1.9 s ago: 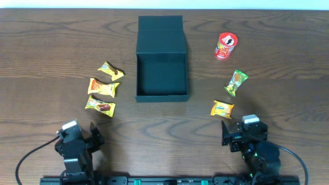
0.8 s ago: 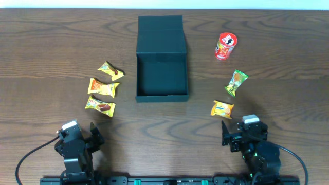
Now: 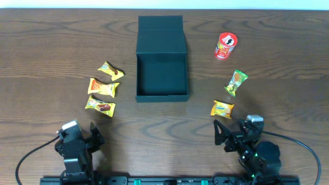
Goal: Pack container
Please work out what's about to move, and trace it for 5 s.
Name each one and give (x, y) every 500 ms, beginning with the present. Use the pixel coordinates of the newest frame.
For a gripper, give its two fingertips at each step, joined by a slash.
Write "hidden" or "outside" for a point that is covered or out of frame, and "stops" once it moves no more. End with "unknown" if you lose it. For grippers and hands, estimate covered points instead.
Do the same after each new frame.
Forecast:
red Pringles can: (226, 46) (226, 46) (226, 46) (226, 46) (221, 50) (218, 53) (218, 53) (218, 52) (216, 52) (216, 54) (199, 44)
robot's right gripper: (216, 121)/(237, 120) (220, 104)/(243, 102) (220, 61)/(246, 65) (220, 35)/(245, 39) (218, 38)/(241, 42) (217, 38)/(240, 42) (214, 37)/(237, 40) (205, 49)/(227, 51) (209, 49)/(225, 51) (210, 50)/(223, 52) (191, 34)/(205, 33)

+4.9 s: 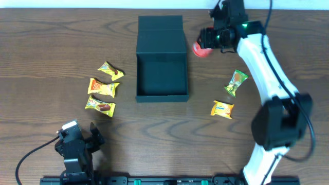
red Pringles can: (206, 43) (173, 51) (159, 71) (150, 81) (151, 82) (153, 86) (158, 88) (161, 86) (162, 84) (162, 84) (159, 87)
robot's right gripper: (198, 39)/(212, 39) (168, 54)/(176, 48) (161, 67)/(167, 62) (143, 83)/(151, 81) (147, 81)/(156, 83) (146, 81)/(159, 84) (155, 80)/(168, 85) (156, 75)/(176, 78) (174, 70)/(174, 70) (174, 64)/(174, 64) (173, 73)/(173, 73)

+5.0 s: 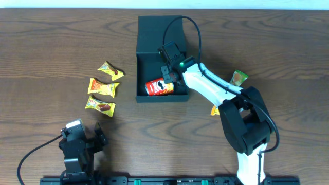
red Pringles can: (159, 87) (154, 88) (151, 89) stops
orange-yellow cracker packet: (222, 109) (222, 109) (222, 109) (222, 109) (222, 109) hidden hidden (222, 109) (220, 108) (207, 104) (190, 98)
robot's left gripper: (74, 126)/(99, 120) (75, 126)/(100, 120) (76, 126)/(101, 120) (76, 126)/(101, 120) (82, 118)/(107, 115) (93, 107)/(115, 108) (80, 104)/(103, 100) (82, 95)/(105, 89) (90, 95)/(112, 90) stops
robot's right gripper: (173, 73)/(173, 73) (166, 82)/(166, 82) (166, 87)/(166, 87) (171, 73)/(171, 73) (198, 68)/(198, 68) (200, 105)/(215, 107) (197, 101)/(223, 105) (211, 103)/(234, 112) (211, 104)/(231, 112) (214, 104)/(225, 108) (207, 77)/(215, 79)

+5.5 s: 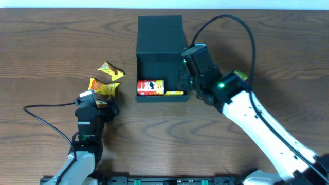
green snack packet: (236, 83) (236, 83) (236, 83) (236, 83) (236, 83) (235, 83) (197, 45) (182, 58) (178, 63) (178, 68) (177, 71)
robot's right gripper: (182, 74)/(188, 74) (177, 78)/(185, 78) (199, 67)/(218, 68) (225, 75)/(239, 81) (233, 82)/(242, 88) (235, 84)/(235, 84) (195, 47)/(195, 47) (180, 61)/(180, 61) (180, 66)/(180, 66) (180, 70)/(180, 70) (179, 69)/(179, 69)

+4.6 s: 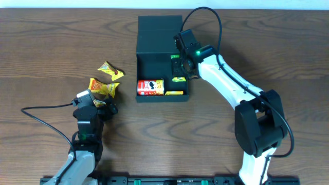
robot's left gripper: (88, 98)/(110, 91) (88, 98)/(110, 91) (88, 98)/(110, 91) (95, 82)/(119, 77) (102, 45)/(125, 37) (102, 58)/(119, 44) (111, 68)/(121, 58) (115, 67)/(120, 62) (117, 63)/(117, 63) (125, 43)/(125, 43) (163, 56)/(164, 56)
robot's right gripper: (180, 70)/(180, 70) (177, 69)/(182, 69) (179, 67)/(187, 66) (200, 47)/(218, 48) (217, 50)/(236, 53) (214, 51)/(235, 55) (213, 51)/(235, 55) (213, 52)/(235, 56) (213, 52)/(236, 56) (238, 46)/(264, 55) (247, 53)/(269, 63)

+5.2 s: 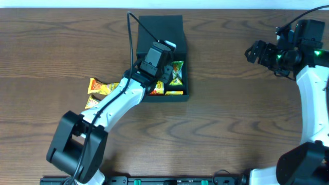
small yellow snack packet: hidden (168, 66) (168, 66) hidden hidden (165, 72) (165, 72) hidden hidden hidden (165, 72)
robot's left gripper: (169, 58)/(169, 59) (171, 61)/(171, 61) (170, 65)/(171, 65) (167, 68)/(168, 68) (169, 64)/(169, 64) (169, 62)/(170, 62) (169, 62)/(169, 62) (165, 67)/(166, 67) (168, 67)/(169, 67) (167, 57)/(167, 58) (122, 65)/(123, 65)
robot's right gripper: (246, 52)/(268, 62) (246, 52)/(267, 62) (245, 52)/(267, 62) (245, 52)/(267, 62) (240, 51)/(262, 60) (233, 50)/(255, 57) (233, 50)/(255, 57) (229, 50)/(252, 57) stops

